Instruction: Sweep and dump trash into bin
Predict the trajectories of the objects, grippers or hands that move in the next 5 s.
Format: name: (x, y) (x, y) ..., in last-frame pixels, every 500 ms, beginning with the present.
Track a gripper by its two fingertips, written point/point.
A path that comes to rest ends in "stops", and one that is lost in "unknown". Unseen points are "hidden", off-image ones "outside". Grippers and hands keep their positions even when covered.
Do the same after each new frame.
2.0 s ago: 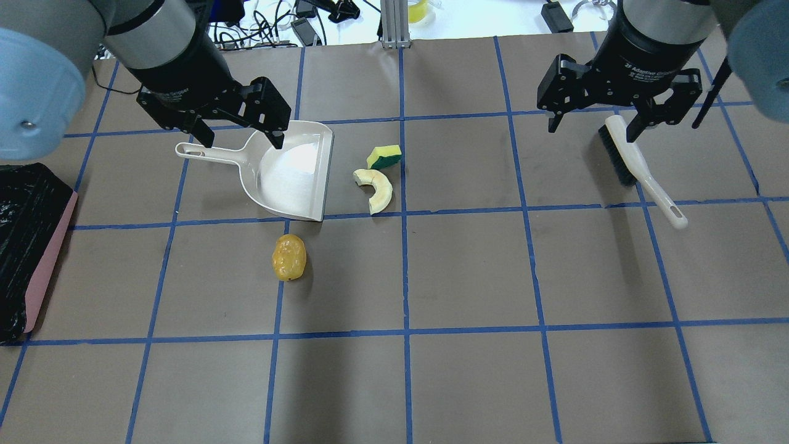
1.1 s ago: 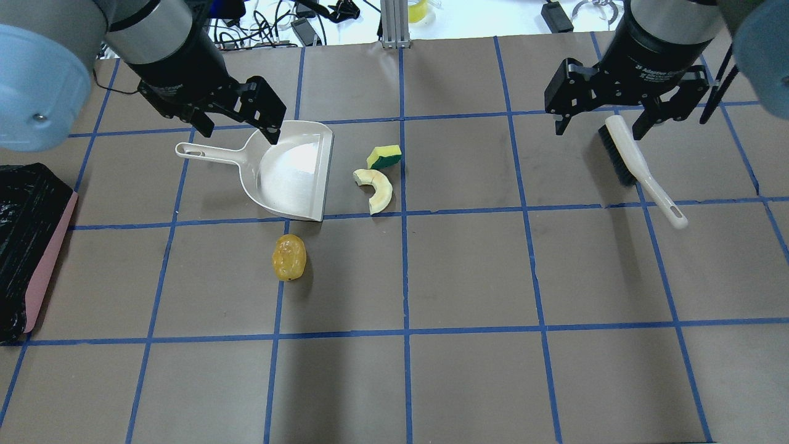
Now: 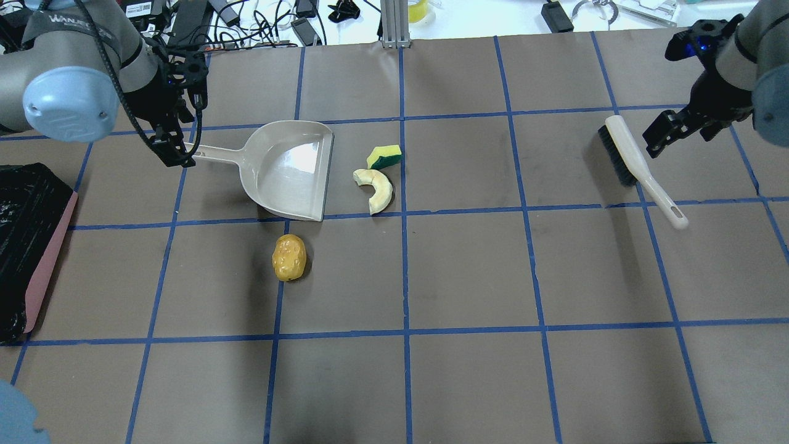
white brush with black bristles: (637, 166) (637, 166) (637, 166) (637, 166) (636, 166) (624, 161) (572, 153) (505, 169) (464, 181) (423, 184) (381, 186)
robot's left gripper: (192, 127)/(193, 167) (204, 127)/(197, 165) (200, 137)/(194, 169) (206, 141)/(201, 172) (210, 154)/(208, 168) stops
robot's right gripper: (651, 153)/(701, 138) (641, 179)/(684, 164) (645, 198)/(687, 183) (640, 211)/(677, 199) (651, 213)/(668, 207) (654, 201)/(666, 198) (581, 195)/(595, 195) (499, 216)/(513, 217) (459, 228)/(473, 230) (424, 225)/(437, 227) (389, 234)/(402, 236)

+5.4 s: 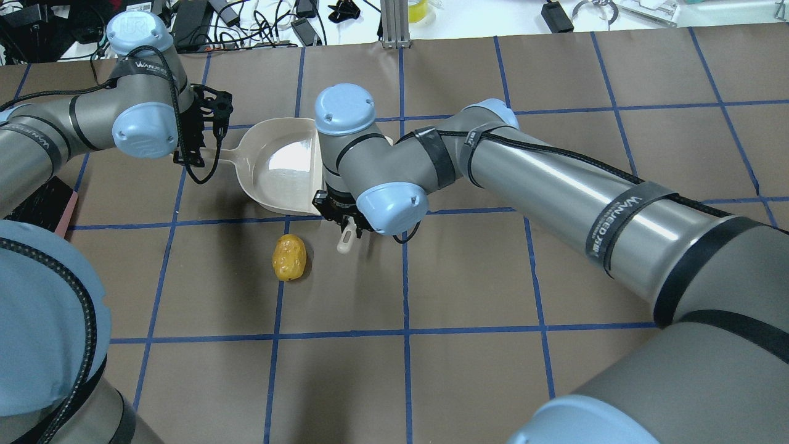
white dustpan: (270, 165) (269, 164) (268, 164) (266, 163) (242, 176) (216, 190) (202, 205) (204, 220) (204, 227) stops
white brush with black bristles: (344, 187) (325, 187) (306, 186) (287, 185) (302, 197) (319, 210) (322, 233) (306, 272) (293, 286) (293, 286) (280, 278)
pale curved peel piece: hidden hidden hidden hidden hidden hidden (205, 230) (205, 249) (202, 257) (205, 257) hidden
robot's left gripper: (204, 155)/(202, 168) (204, 155)/(202, 168) (204, 155)/(202, 168) (203, 152)/(201, 165) (184, 152)/(181, 165) (139, 167)/(134, 180) (132, 197)/(127, 211) (129, 214)/(126, 229) (126, 219)/(123, 234) (131, 218)/(128, 233) (136, 218)/(133, 233)
robot's right gripper: (347, 231)/(359, 235) (302, 217)/(314, 221) (276, 224)/(288, 228) (274, 223)/(287, 227) (298, 226)/(311, 230) (333, 244)/(346, 246) (328, 287)/(342, 291) (299, 320)/(313, 324) (277, 333)/(291, 336) stops

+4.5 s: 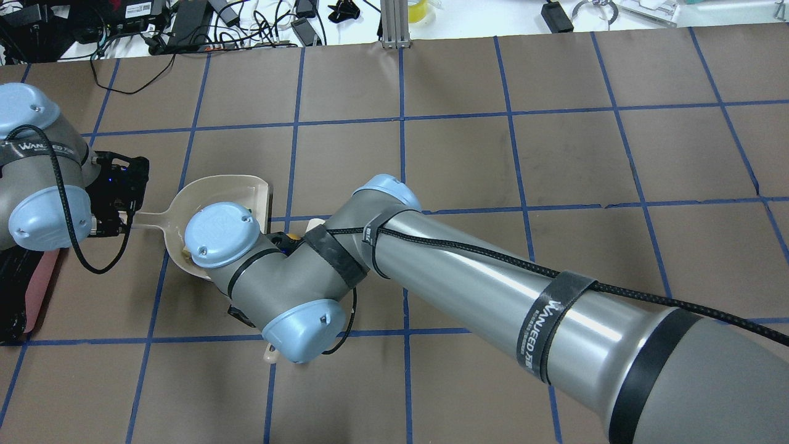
white dustpan: (208, 226) (210, 228) (211, 230) (210, 230) (205, 228) (198, 224) (192, 217) (167, 202) (94, 192) (26, 207) (0, 222)
white brush with black bristles: (293, 286) (281, 279) (268, 271) (252, 264) (234, 260) (240, 263) (270, 252) (330, 195) (447, 116) (560, 88) (616, 100)
yellow and green sponge: hidden hidden hidden hidden hidden (213, 206) (204, 200) (170, 186) (87, 175) (23, 180) hidden
pale curved peel piece: (205, 257) hidden hidden hidden hidden hidden hidden (176, 228) (104, 222) (48, 232) hidden
yellow-orange potato-like lump: (288, 254) hidden hidden hidden hidden hidden (221, 213) (186, 194) (103, 184) (36, 194) hidden
robot's left gripper: (131, 218)/(128, 233) (136, 218)/(133, 233) (137, 219)/(134, 234) (137, 218)/(133, 233) (129, 217)/(125, 232) (126, 218)/(123, 233) (122, 221)/(120, 236) (93, 209)/(92, 224) (16, 211)/(14, 227) outside outside
robot's right gripper: (278, 333)/(292, 336) (276, 333)/(289, 336) (256, 322)/(270, 326) (224, 308)/(237, 313) (198, 302)/(212, 307) (213, 310)/(226, 315) (250, 312)/(263, 316) (332, 254)/(347, 256) (448, 169)/(464, 169) (582, 128)/(597, 128) (625, 147)/(639, 146)

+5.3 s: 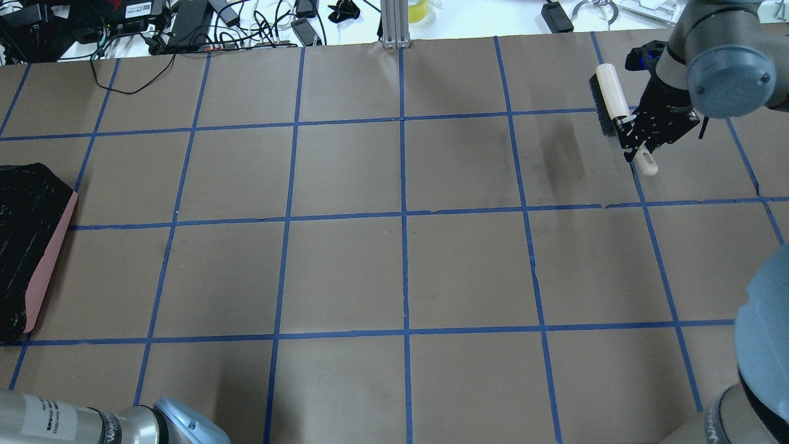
white dustpan: hidden hidden hidden hidden hidden hidden hidden hidden (19, 177) (131, 147) (233, 144)
white brush with black bristles: (619, 115) (628, 130) (624, 139) (627, 146) (632, 151) stops
robot's left gripper: outside outside outside outside outside outside outside outside outside (60, 136)/(57, 151) (169, 139)/(167, 153)
robot's right gripper: (628, 158)/(642, 157) (637, 172)/(650, 171) (632, 181)/(645, 180) (625, 178)/(661, 176) (654, 150)/(710, 146) (695, 122)/(771, 126) (709, 93)/outside (686, 81)/(777, 88) (686, 89)/(776, 94) (677, 90)/(767, 95) (576, 107)/(651, 109)

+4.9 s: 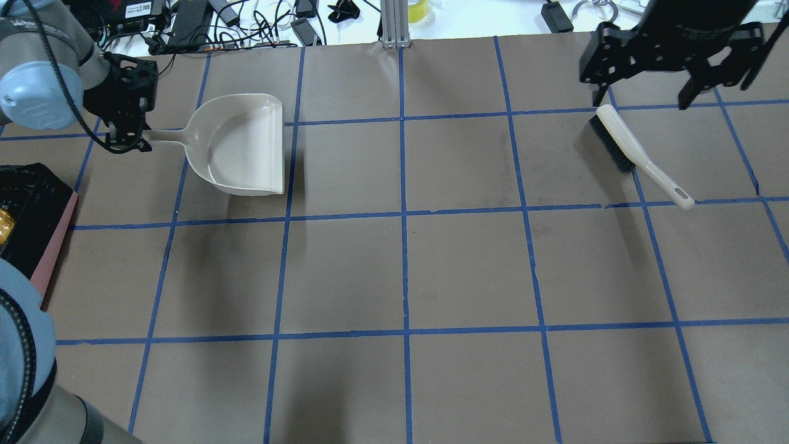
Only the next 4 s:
white dustpan: (226, 143) (260, 147) (268, 154) (270, 159) stops
robot's left gripper: (152, 139)/(150, 153) (195, 144)/(193, 157) (202, 144)/(199, 157) (206, 148)/(203, 161) (208, 136)/(205, 155) (215, 123)/(220, 143) (208, 130)/(237, 149) (195, 141)/(256, 148) (192, 146)/(257, 149)
robot's right gripper: (599, 102)/(678, 105) (531, 124)/(600, 127) (517, 132)/(583, 135) (518, 133)/(583, 134) (523, 136)/(589, 137) (537, 135)/(603, 135) (538, 137)/(605, 137) (537, 132)/(603, 132) (538, 129)/(605, 129)

